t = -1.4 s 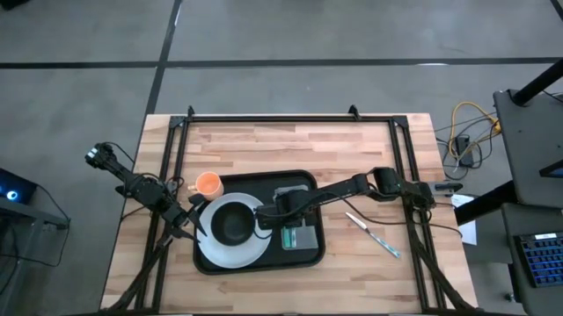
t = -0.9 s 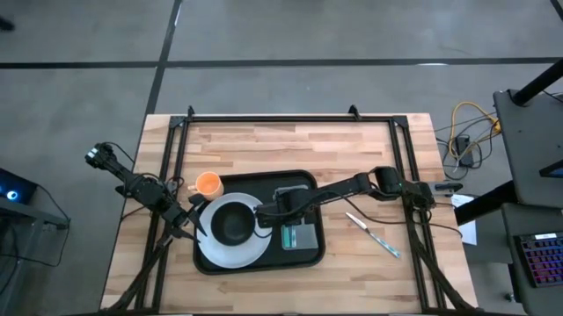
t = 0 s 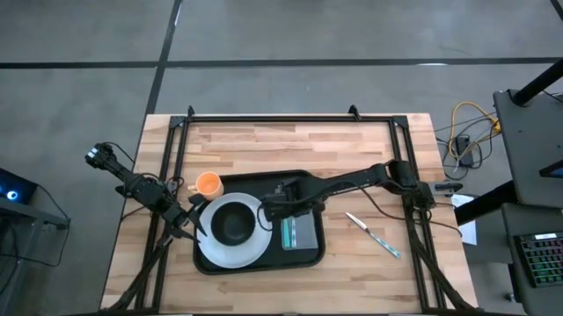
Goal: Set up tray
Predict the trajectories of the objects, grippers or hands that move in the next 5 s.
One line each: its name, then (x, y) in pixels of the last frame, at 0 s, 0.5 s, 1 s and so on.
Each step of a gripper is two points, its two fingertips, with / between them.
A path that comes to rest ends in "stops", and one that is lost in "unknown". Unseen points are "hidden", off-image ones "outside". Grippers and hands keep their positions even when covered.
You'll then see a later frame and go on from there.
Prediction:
robot's right gripper: (286, 212)/(293, 211) (305, 200)/(312, 198) (327, 204)/(335, 200) (350, 222)/(357, 217) (375, 235)/(381, 229) (377, 241)/(382, 235) (373, 245)/(378, 238) (374, 245)/(378, 239) (376, 242)/(377, 242) (377, 242)/(377, 242) (372, 239)/(372, 239)

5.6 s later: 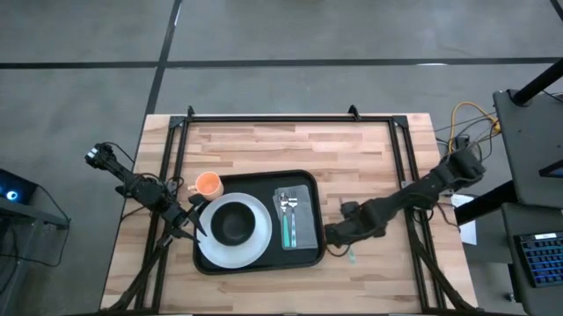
knife with teal handle: (347, 230) (324, 223) (307, 217) (301, 215) stops
robot's right gripper: (348, 237)/(348, 237) (324, 230)/(324, 230) (304, 222)/(305, 222) (301, 221)/(301, 221) (304, 222)/(304, 222) (303, 222)/(303, 222) (302, 223)/(304, 223) (298, 223)/(302, 222) (293, 222)/(295, 222) (283, 222)/(287, 221) (265, 215)/(267, 211)

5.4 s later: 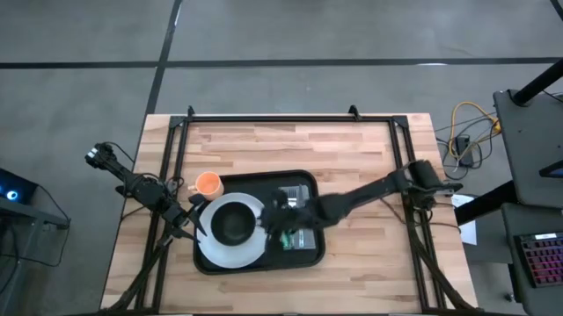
robot's right gripper: (253, 225)/(254, 221) (289, 198)/(289, 193) (323, 198)/(322, 194) (341, 180)/(341, 176) (347, 176)/(348, 171) (346, 177)/(346, 173) (346, 173)/(347, 169) (350, 177)/(351, 173) stops

